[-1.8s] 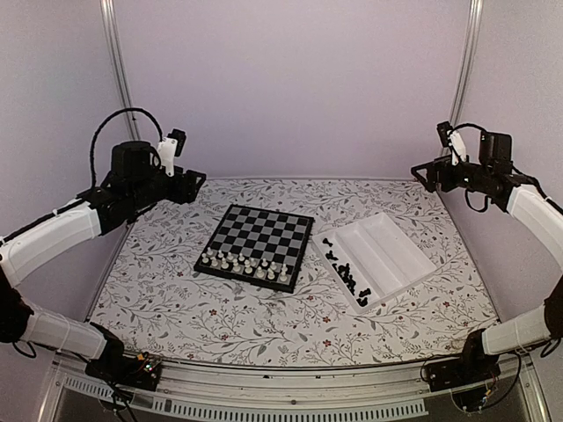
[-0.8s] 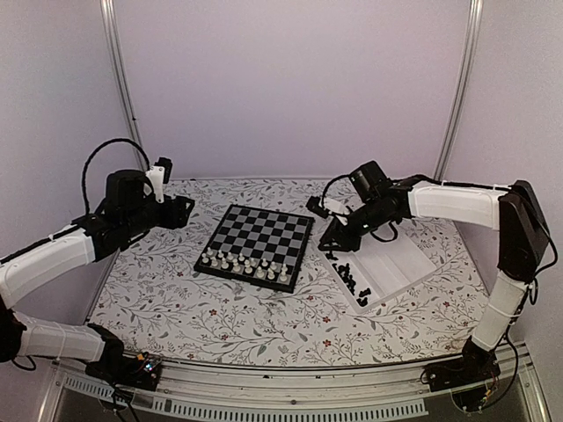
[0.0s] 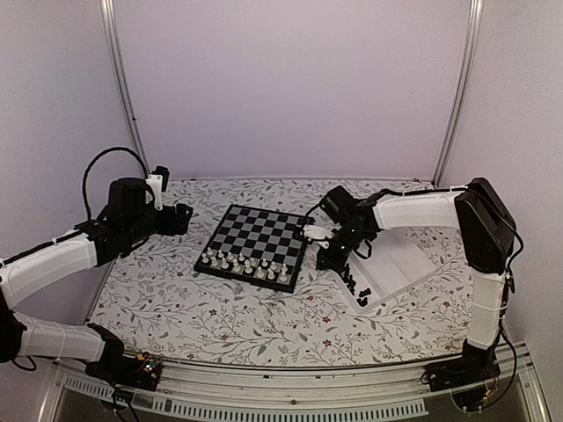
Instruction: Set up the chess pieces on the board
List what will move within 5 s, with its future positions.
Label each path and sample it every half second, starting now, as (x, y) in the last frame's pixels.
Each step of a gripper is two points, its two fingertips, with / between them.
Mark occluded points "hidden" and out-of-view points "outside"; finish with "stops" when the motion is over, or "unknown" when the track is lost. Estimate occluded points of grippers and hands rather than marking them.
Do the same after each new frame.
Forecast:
chessboard: (257, 247) (257, 247) (257, 247) (262, 250) (266, 252) (284, 271) (284, 272) (284, 272) (270, 284) (256, 295) (255, 297)
white plastic tray: (374, 259) (389, 255) (393, 253) (393, 253) (393, 253) (398, 252) stops
tall black chess piece: (346, 275) (360, 266) (364, 264) (364, 264) (364, 264) (369, 262) (369, 262) (369, 262) hidden hidden hidden
black pawn: (347, 266) (361, 258) (366, 255) (366, 255) (366, 255) (371, 254) (371, 254) (371, 254) hidden hidden hidden
black chess piece: (341, 269) (355, 260) (360, 258) (360, 258) (360, 258) (366, 256) (366, 256) (366, 256) hidden hidden hidden
robot's left gripper: (164, 208)/(191, 211) (189, 198)/(216, 196) (204, 210)/(230, 205) (219, 214)/(242, 207) (237, 217)/(257, 213) (260, 228)/(277, 227) (216, 195)/(232, 194) (209, 270)/(209, 270) (194, 273)/(194, 273) (182, 295)/(182, 295) (189, 293)/(189, 293)
robot's right gripper: (318, 268)/(319, 267) (335, 255)/(336, 254) (334, 252)/(340, 244) (339, 241)/(344, 230) (341, 231)/(347, 222) (337, 213)/(342, 206) (332, 227)/(337, 222) (325, 236)/(328, 230) (328, 263)/(331, 257) (324, 294)/(325, 287) (329, 312)/(330, 305)

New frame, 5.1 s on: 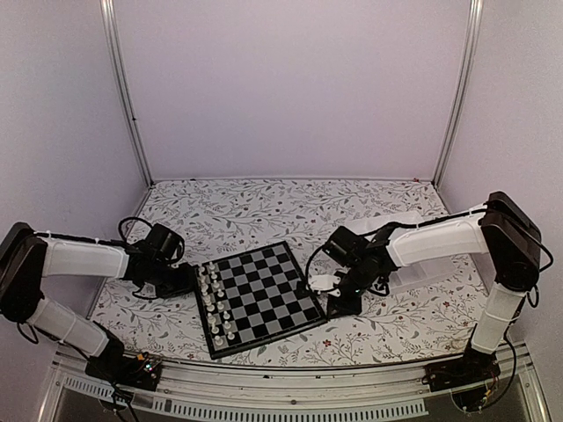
chessboard: (254, 298) (264, 298) stops
tall black chess piece: hidden hidden hidden (369, 262) (369, 262) (369, 262) (369, 262) (370, 260) (369, 251) (350, 248) (328, 260)
robot's left gripper: (193, 289)/(193, 289) (205, 279)/(205, 279) (196, 224)/(196, 224) (215, 164)/(236, 171) (239, 166)/(255, 169) (236, 176)/(254, 178) (240, 183)/(257, 186) (240, 184)/(258, 186) (240, 184)/(258, 187) (238, 187)/(256, 190) (235, 190)/(254, 194)
robot's right gripper: (328, 318)/(329, 311) (331, 326)/(331, 319) (345, 287)/(347, 275) (380, 236)/(389, 223) (377, 254)/(383, 245) (370, 260)/(375, 252) (368, 259)/(370, 256) (370, 258)/(372, 256) (373, 247)/(374, 245) (351, 239)/(352, 237) (320, 265)/(320, 263)

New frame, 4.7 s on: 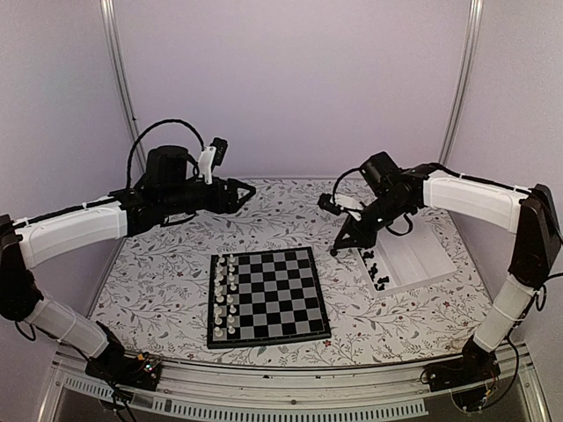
tall black chess piece: (334, 251) (322, 269) (310, 287) stops
black pawn: (371, 254) (371, 254) (371, 254) (371, 254) (371, 254) (371, 254) (371, 254) (371, 254) (371, 254) (371, 251) (357, 250)
robot's left gripper: (236, 188)/(255, 191) (234, 192)/(253, 196) (231, 191)/(250, 195) (231, 192)/(250, 196) (231, 193)/(250, 196) (237, 198)/(254, 202) (248, 201)/(266, 205) (249, 203)/(266, 207) stops
robot's right gripper: (336, 246)/(336, 244) (312, 273)/(313, 271) (308, 286)/(309, 283) (308, 288)/(309, 285) (308, 286)/(309, 278) (354, 245)/(356, 241) (376, 243)/(378, 241) (374, 253)/(376, 250) (371, 253)/(373, 250) (370, 253)/(372, 252) (362, 239)/(363, 238)

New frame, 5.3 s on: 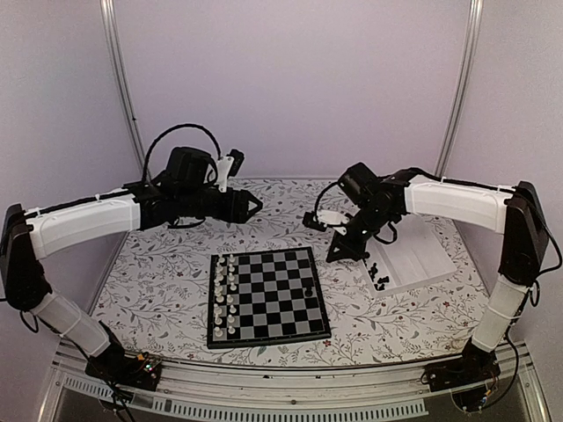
black pawn: (329, 260) (303, 308) (303, 322) stops
black chess piece: (366, 256) hidden hidden hidden (366, 256) (366, 256) (366, 256) (366, 256) (363, 256) (359, 257) (355, 255)
robot's left gripper: (243, 202)/(262, 207) (232, 202)/(252, 206) (230, 205)/(250, 210) (229, 206)/(249, 210) (228, 207)/(249, 211) (240, 204)/(260, 208) (243, 204)/(263, 208) (243, 204)/(262, 208) (244, 205)/(263, 208) stops
robot's right gripper: (329, 259)/(329, 257) (303, 308)/(302, 306) (305, 326)/(304, 324) (303, 327)/(303, 324) (302, 319)/(301, 308) (365, 242)/(367, 237) (366, 253)/(369, 249) (363, 256)/(366, 250) (357, 258)/(359, 251) (354, 258)/(355, 251) (351, 252)/(351, 250)

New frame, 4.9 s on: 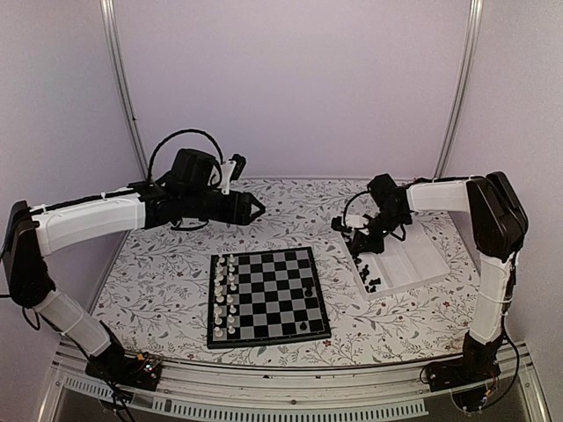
black chess piece: (355, 255) (355, 255) (355, 255) (355, 255) (355, 255) (355, 255) (355, 255) (354, 256) (354, 255) (339, 255) (324, 283)
robot's left gripper: (246, 208)/(265, 211) (248, 212)/(267, 215) (249, 214)/(268, 217) (249, 215)/(267, 218) (248, 219)/(267, 221) (248, 219)/(267, 222) (248, 220)/(267, 222) (246, 222)/(265, 224) (245, 225)/(265, 227) stops
robot's right gripper: (351, 253)/(351, 250) (356, 242)/(356, 242) (357, 244)/(358, 238) (353, 247)/(354, 240) (350, 250)/(352, 244) (350, 255)/(352, 248) (355, 254)/(354, 245) (349, 257)/(348, 251) (351, 254)/(351, 252) (345, 240)/(345, 239) (313, 300)/(312, 299)

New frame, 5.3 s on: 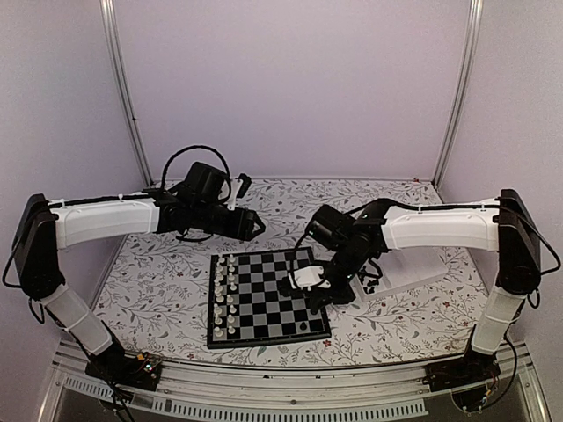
black pawn: hidden hidden hidden (347, 242) (347, 242) (347, 242) (347, 242) (347, 242) (345, 225) (318, 265) (296, 305)
robot's left gripper: (245, 227)/(265, 230) (245, 227)/(264, 230) (245, 227)/(264, 230) (245, 224)/(264, 228) (252, 211)/(270, 214) (252, 212)/(270, 215) (251, 215)/(269, 219) (251, 217)/(269, 220) (250, 218)/(268, 221) (239, 210)/(259, 213) (234, 203)/(252, 208)
robot's right gripper: (313, 308)/(313, 306) (311, 312)/(311, 310) (313, 314)/(311, 307) (326, 243)/(325, 236) (358, 223)/(360, 219) (352, 238)/(355, 233) (345, 240)/(349, 235) (345, 242)/(347, 240) (348, 219)/(349, 218) (308, 269)/(309, 267) (297, 312)/(296, 310)

